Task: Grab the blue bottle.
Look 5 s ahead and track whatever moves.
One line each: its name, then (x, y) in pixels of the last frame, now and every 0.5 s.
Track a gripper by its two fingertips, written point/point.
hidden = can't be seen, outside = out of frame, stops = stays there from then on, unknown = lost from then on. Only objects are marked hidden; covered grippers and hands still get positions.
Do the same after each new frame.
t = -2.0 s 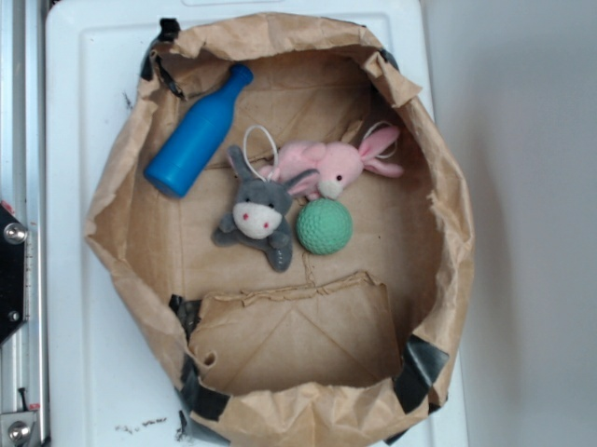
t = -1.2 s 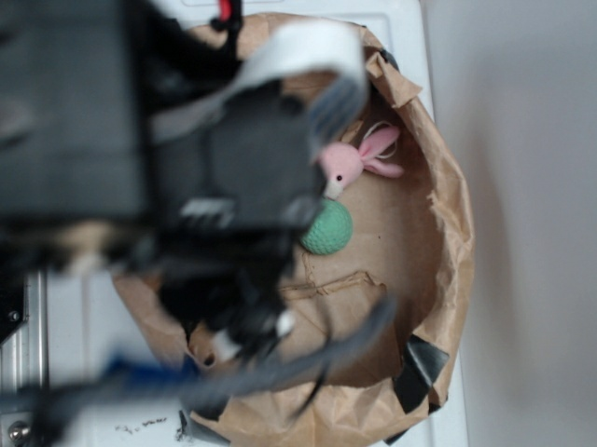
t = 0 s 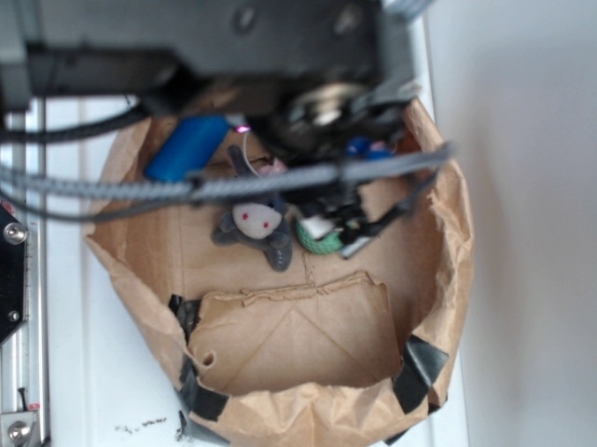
blue plastic bottle: (196, 137) (196, 137) (196, 137) (197, 135) (212, 141) (225, 146) (237, 130) (233, 131) (230, 132) (209, 141) (201, 149)
gray plush donkey: (258, 213) (258, 213) (258, 213) (261, 212) (271, 209) (285, 204) (311, 190) (301, 188) (298, 186) (291, 177) (286, 175)
pink plush bunny: (329, 165) (329, 165) (329, 165) (329, 165) (335, 164) (344, 159) (360, 149) (345, 149) (340, 148) (345, 151) (347, 154)
green dimpled ball: (324, 226) (324, 226) (324, 226) (323, 226) (326, 224) (337, 218) (375, 215) (359, 212) (353, 210) (343, 216) (332, 222)
black robot gripper: (271, 149)/(325, 228) (239, 157)/(284, 225) (198, 128)/(243, 197) (190, 121)/(234, 191) (206, 130)/(246, 197) (220, 132)/(257, 197) (252, 93)/(289, 168) (239, 101)/(272, 172) (234, 107)/(265, 170) (234, 100)/(266, 153) (210, 85)/(248, 137)

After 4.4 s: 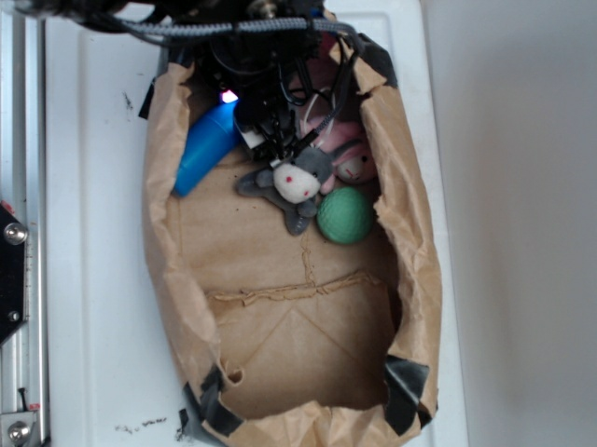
blue plastic bottle: (211, 140) (203, 147) (198, 152) stops
green dimpled ball: (345, 215) (334, 221) (327, 224) stops
black robot gripper: (239, 102)/(270, 156) (215, 88)/(252, 140) (197, 79)/(238, 131) (190, 86)/(233, 144) (184, 121)/(235, 205) (193, 151)/(242, 233) (203, 159)/(251, 243) (204, 170)/(252, 259) (189, 177)/(237, 262) (190, 157)/(236, 236) (205, 127)/(249, 201)

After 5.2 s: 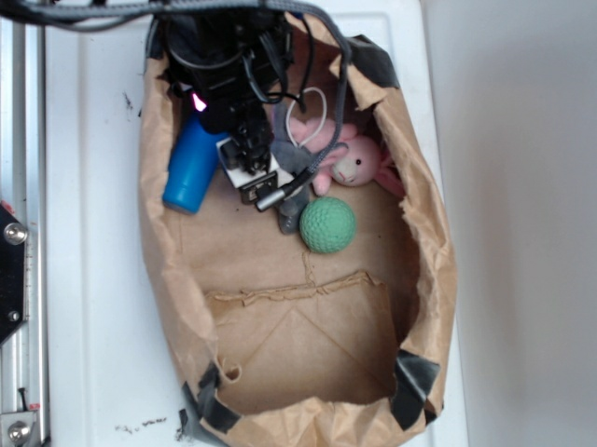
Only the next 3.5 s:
blue plastic bottle: (199, 151) (199, 159) (198, 177) (195, 179) (197, 181) (203, 193) (213, 204) (197, 208)
gray plush donkey: (285, 174) (287, 171) (291, 170) (287, 171) (290, 165) (295, 164) stops
green dimpled ball: (327, 224) (329, 221) (330, 221) (329, 224) (341, 219) stops
black robot gripper: (211, 119)/(256, 191) (217, 125)/(265, 188) (210, 133)/(257, 196) (198, 132)/(250, 194) (210, 144)/(257, 200) (220, 151)/(264, 206) (227, 154)/(271, 205) (215, 156)/(261, 210)

